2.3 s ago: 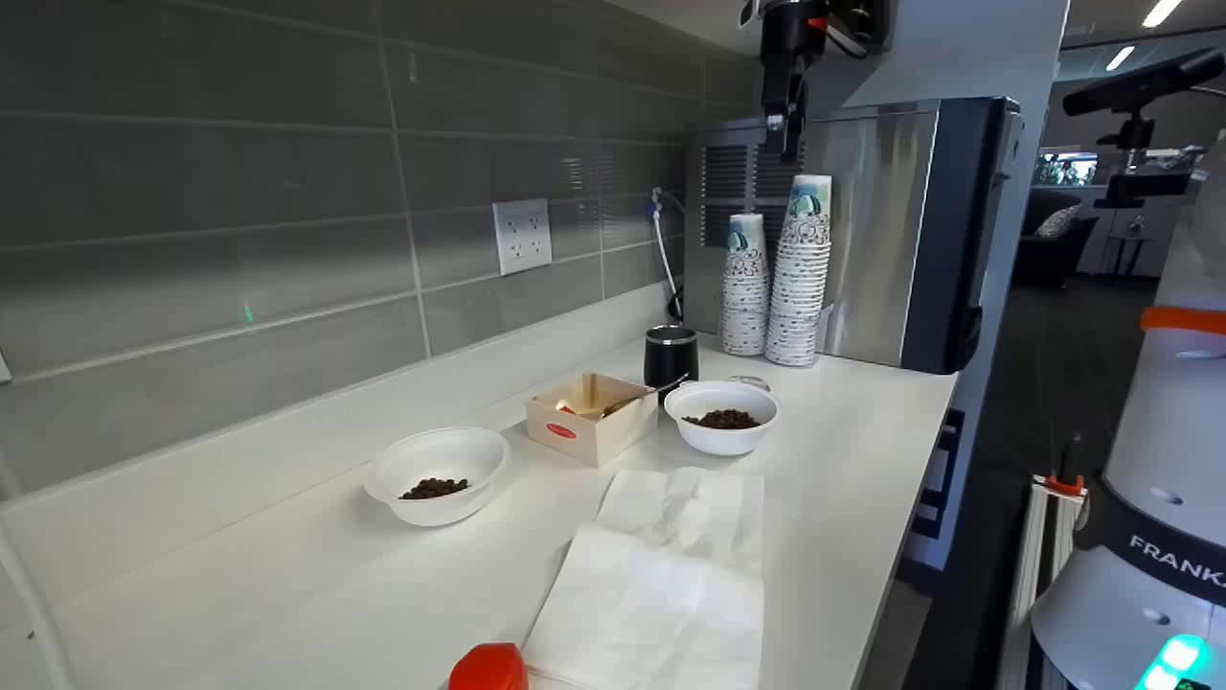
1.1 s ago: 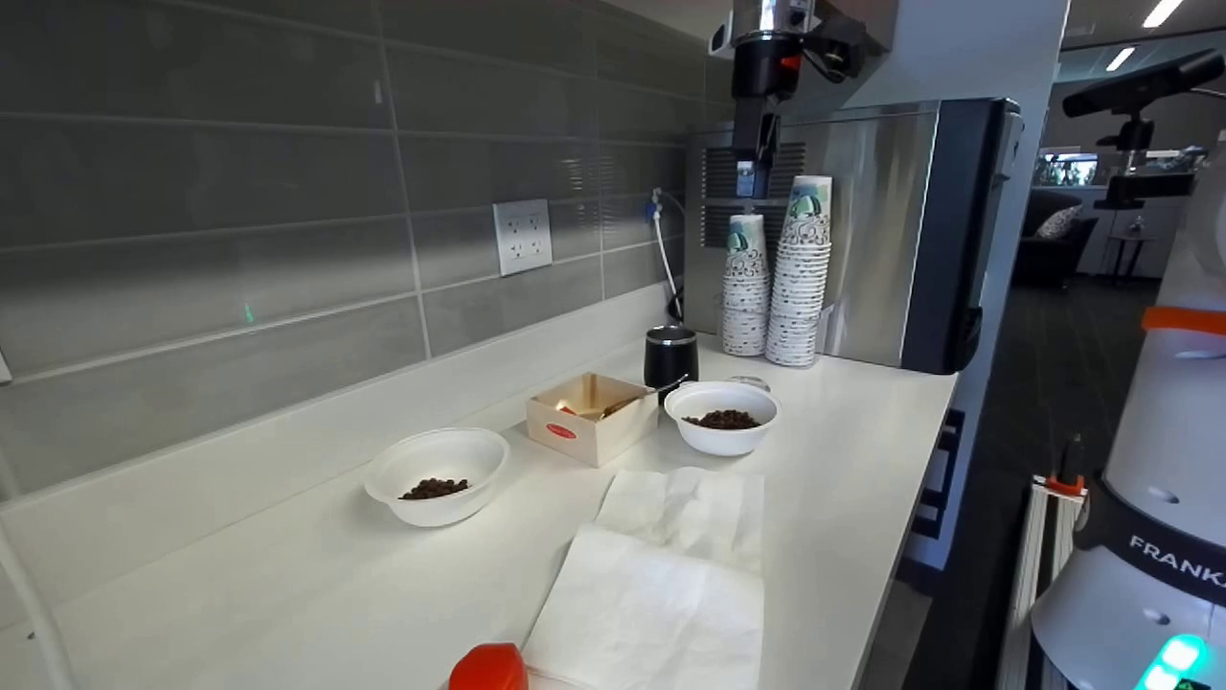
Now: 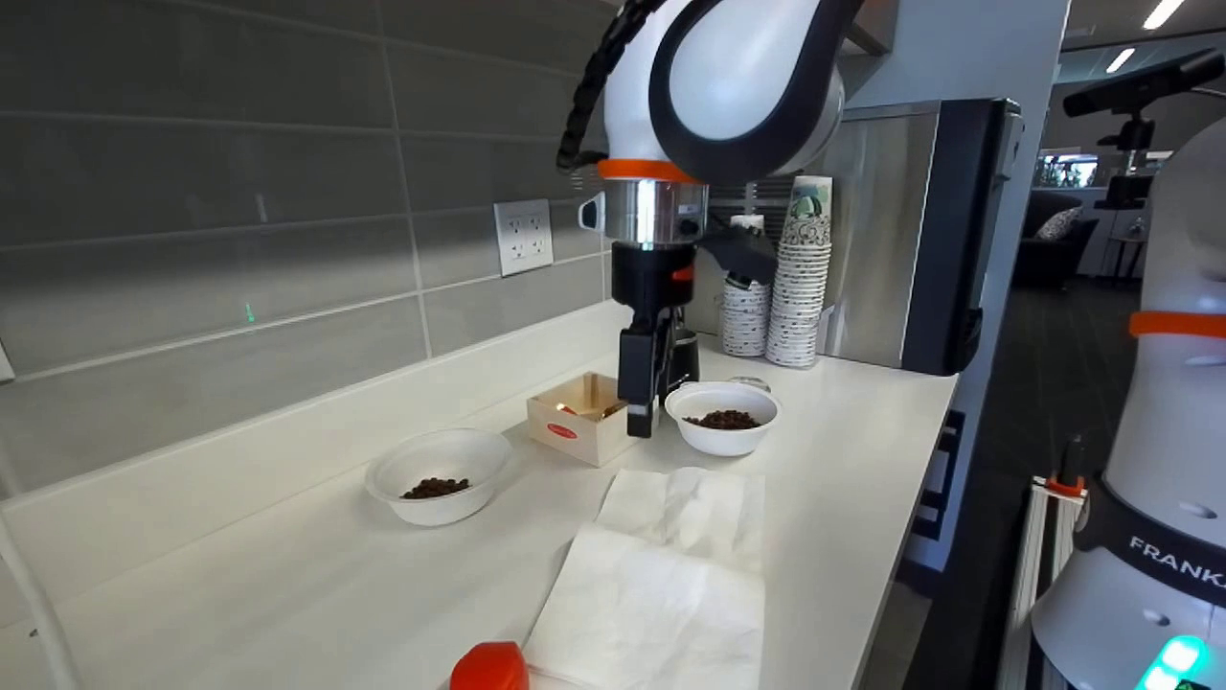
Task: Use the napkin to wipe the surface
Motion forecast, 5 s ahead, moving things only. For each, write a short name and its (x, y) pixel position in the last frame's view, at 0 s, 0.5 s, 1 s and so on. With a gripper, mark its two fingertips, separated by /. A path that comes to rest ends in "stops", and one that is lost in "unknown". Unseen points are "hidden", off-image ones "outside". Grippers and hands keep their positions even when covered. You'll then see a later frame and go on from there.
white paper napkin: (661, 579) (661, 579) (661, 579) (634, 565) (607, 552) (568, 580) (605, 564) (628, 536) (621, 575) (687, 568) (704, 545)
gripper: (656, 391)/(642, 430) (657, 470)/(642, 523) (661, 516)/(639, 574) (642, 551)/(630, 578) (604, 540)/(602, 543) (557, 571)/(556, 575) (611, 553)/(610, 555) (653, 509)/(653, 512) (595, 570)/(594, 572) (668, 562)/(667, 564) (695, 509)/(694, 511)

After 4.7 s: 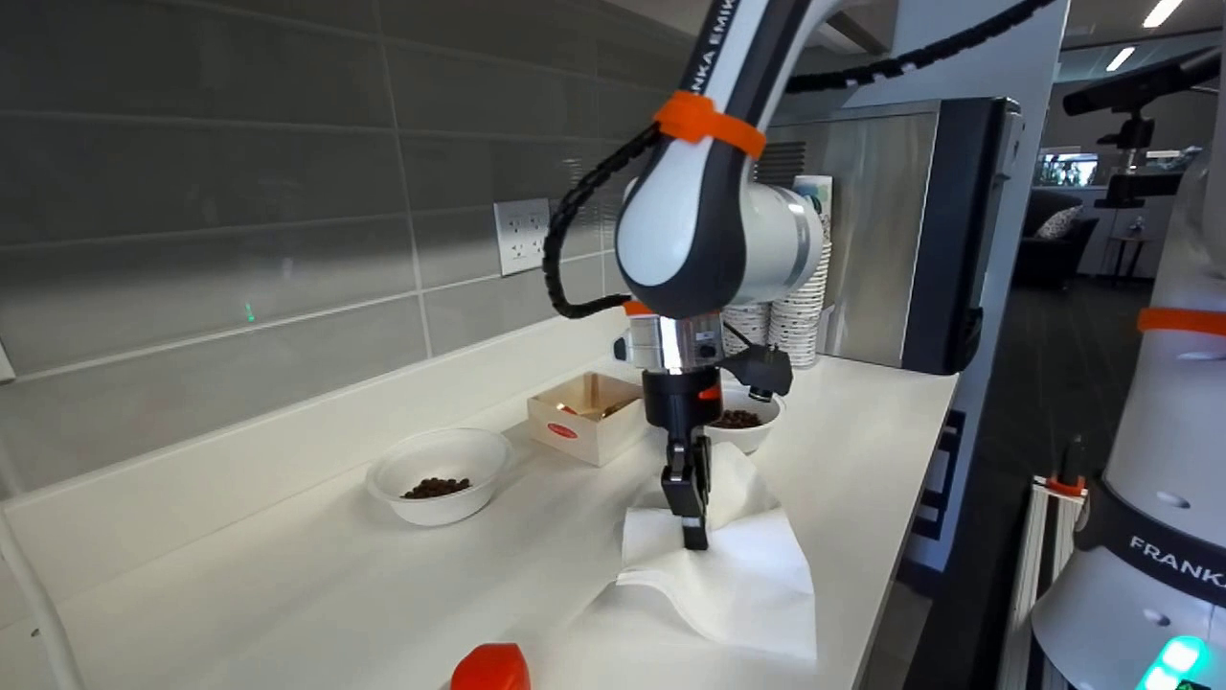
white paper napkin: (720, 556) (696, 540) (744, 559) (797, 555) (834, 517) (867, 474) (900, 431) (898, 409) (852, 409) stops
gripper: (697, 543)/(696, 546) (684, 513)/(683, 515) (714, 564)/(714, 566) (786, 548)/(785, 550) (823, 518)/(821, 520) (856, 477)/(854, 478) (881, 431)/(879, 432) (898, 408)/(896, 409) (839, 404)/(838, 405) (815, 410)/(814, 411) (857, 401)/(855, 402)

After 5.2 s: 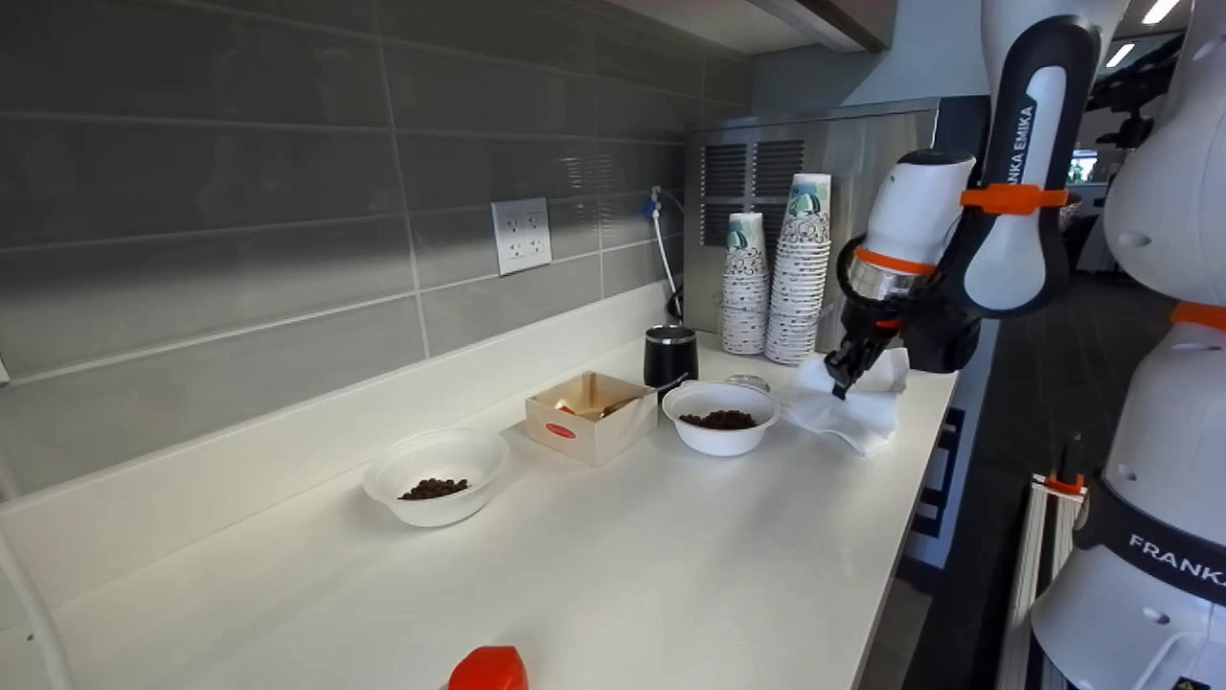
white paper napkin: (845, 399) (802, 399) (810, 402) (845, 399) (855, 408) (820, 417) (823, 440) (825, 462) (864, 435) (832, 376) (727, 412)
white bowl of coffee beans: (720, 418) (720, 419) (718, 422) (718, 422) (717, 422) (710, 424) (694, 433) (679, 442) stops
gripper: (842, 394)/(840, 395) (786, 391)/(785, 392) (785, 403)/(783, 404) (858, 394)/(857, 395) (848, 409)/(847, 411) (806, 416)/(805, 417) (796, 425)/(795, 427) (803, 455)/(802, 456) (837, 419)/(837, 420) (800, 355)/(800, 356) (692, 346)/(693, 347)

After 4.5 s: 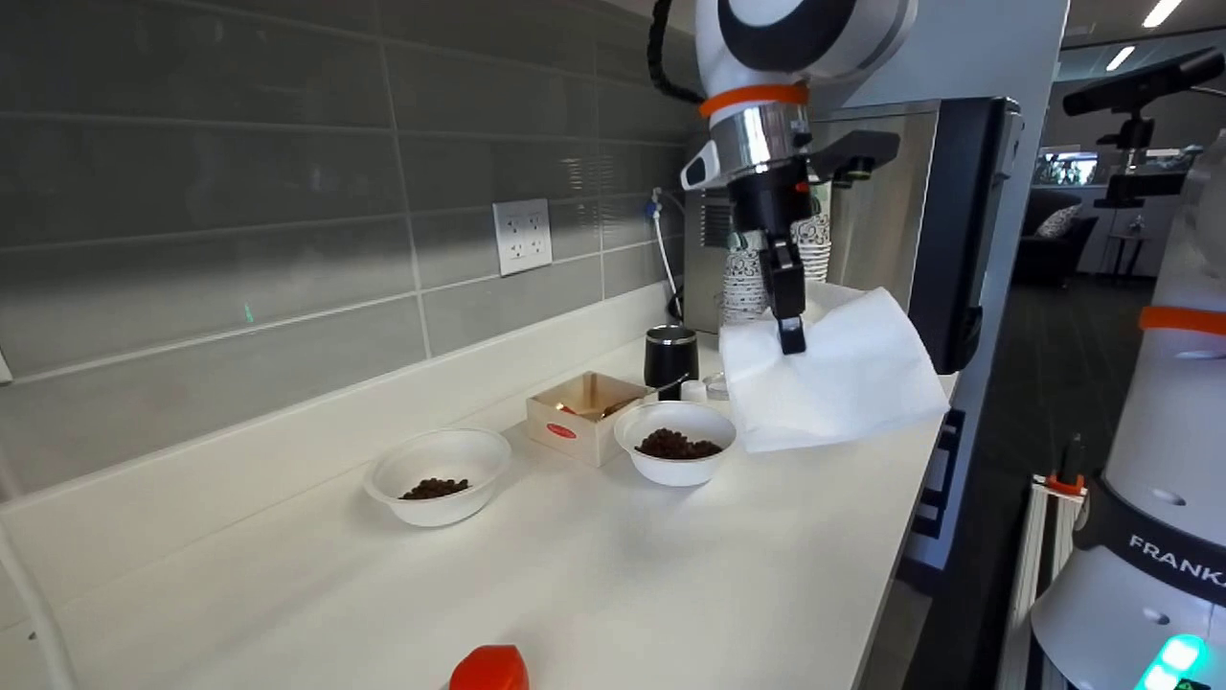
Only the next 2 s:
white paper napkin: (830, 372) (720, 415) (625, 463) (586, 520) (580, 556)
gripper: (795, 350)/(795, 351) (683, 350)/(685, 352) (603, 435)/(604, 437) (548, 459)/(559, 477) (542, 419)/(566, 461)

